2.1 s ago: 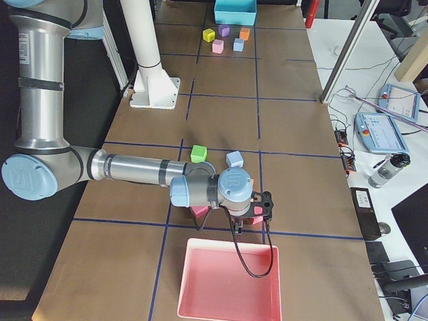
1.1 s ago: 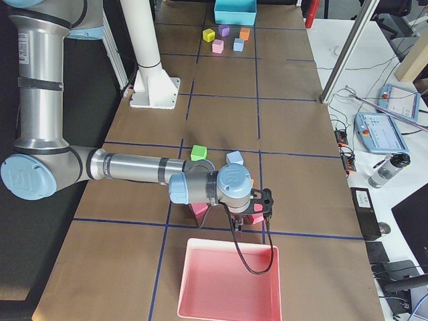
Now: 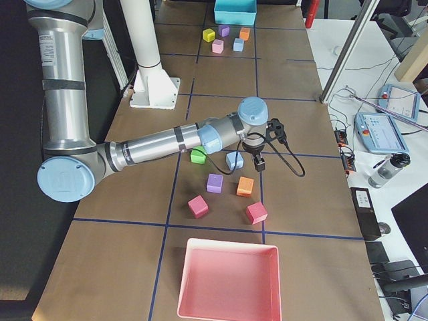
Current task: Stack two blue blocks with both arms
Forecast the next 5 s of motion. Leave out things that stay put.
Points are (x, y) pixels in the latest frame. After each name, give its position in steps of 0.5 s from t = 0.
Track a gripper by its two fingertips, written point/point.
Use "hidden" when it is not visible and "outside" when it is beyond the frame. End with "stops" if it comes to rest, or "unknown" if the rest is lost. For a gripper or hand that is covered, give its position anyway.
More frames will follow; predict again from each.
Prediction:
light blue block: (235, 160) (235, 160) (235, 160) (235, 160) (235, 161) (235, 162) (237, 150) (240, 124) (243, 98) (242, 94) (241, 92)
robot's right gripper: (250, 149)/(258, 168) (245, 136)/(251, 152) (239, 140)/(244, 155) (236, 149)/(241, 163) (236, 153)/(242, 167) (235, 154)/(240, 168) (235, 153)/(238, 162) (242, 121)/(244, 129) (245, 94)/(245, 101) (243, 90)/(243, 95) (243, 89)/(243, 95)

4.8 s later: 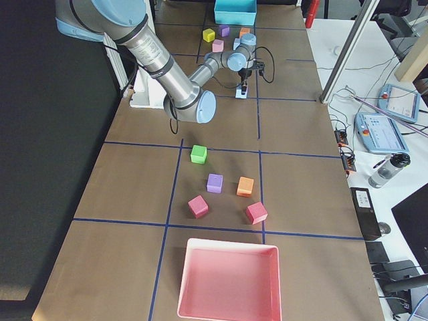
robot's left gripper: outside outside outside outside outside outside/(237, 4) (237, 14)/(234, 20) (239, 32)/(237, 38) (239, 38)/(237, 44) (239, 40)/(237, 47) (238, 43)/(237, 47)
robot's right gripper: (243, 88)/(243, 94) (242, 89)/(242, 95) (242, 85)/(242, 94) (245, 71)/(244, 81) (245, 60)/(244, 70) (249, 76)/(250, 88) (251, 105)/(256, 120) (251, 125)/(259, 141) (251, 129)/(258, 146) stops

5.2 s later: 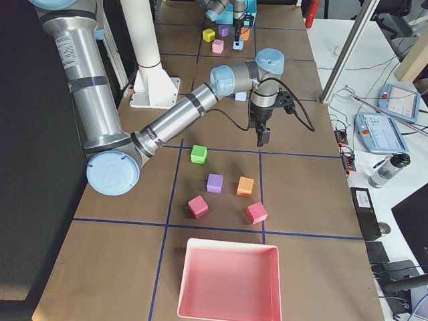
light blue block: (238, 43) (238, 42) (236, 48) (237, 58) (239, 69) (241, 80) (241, 81) (242, 83) stops
robot's left gripper: (238, 41)/(237, 45) (239, 36)/(238, 41) (234, 46)/(233, 51) (237, 56)/(236, 61) (238, 71)/(237, 76) (239, 77)/(239, 83) (241, 80)/(240, 86) (241, 80)/(241, 86) (242, 77)/(242, 86) (241, 71)/(241, 80) (237, 49)/(237, 58)
robot's right gripper: (252, 128)/(259, 146) (253, 132)/(259, 150) (252, 149)/(258, 168) (240, 180)/(243, 202) (232, 188)/(233, 211) (232, 188)/(232, 211) (233, 188)/(233, 211) (234, 187)/(234, 210) (235, 186)/(236, 209) (235, 186)/(235, 209) (231, 188)/(231, 211)

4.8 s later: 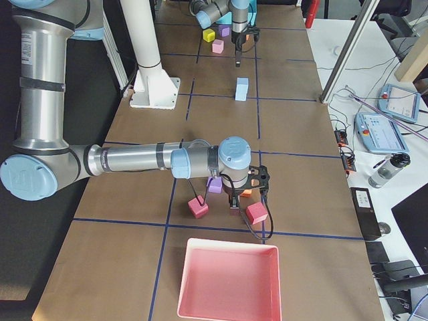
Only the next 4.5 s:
robot's left gripper: (237, 58)/(237, 66) (243, 33)/(241, 41) (252, 5)/(249, 12) outside outside stops
robot's right gripper: (234, 187)/(234, 210) (224, 193)/(224, 216) (223, 198)/(222, 222) stops

